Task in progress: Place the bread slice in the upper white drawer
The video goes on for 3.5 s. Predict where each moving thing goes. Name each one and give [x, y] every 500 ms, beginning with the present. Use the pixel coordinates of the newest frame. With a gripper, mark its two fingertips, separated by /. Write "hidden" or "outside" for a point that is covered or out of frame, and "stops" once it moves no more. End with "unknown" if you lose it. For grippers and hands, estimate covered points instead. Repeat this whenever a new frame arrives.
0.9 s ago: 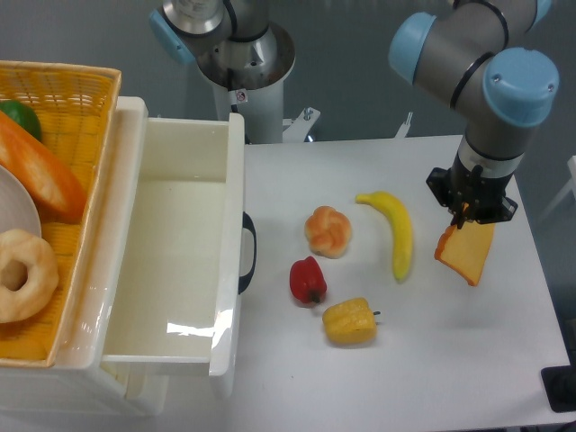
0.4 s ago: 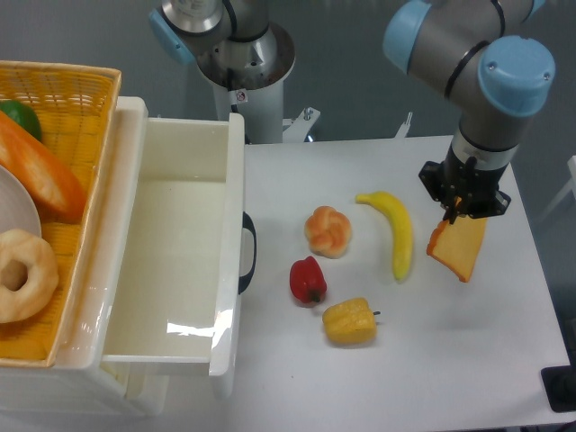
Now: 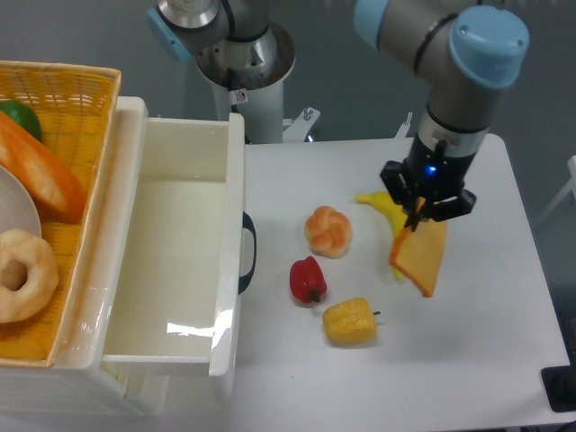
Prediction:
bread slice: [420, 255] [350, 264] [274, 271] [223, 274] [173, 286] [157, 292] stops
gripper: [414, 223]/[414, 223] [343, 226]/[343, 226] [261, 235]/[261, 235] [206, 238]/[206, 238] [219, 251]/[158, 216] [255, 250]/[193, 220] [348, 239]/[292, 217] [440, 213]/[388, 192]

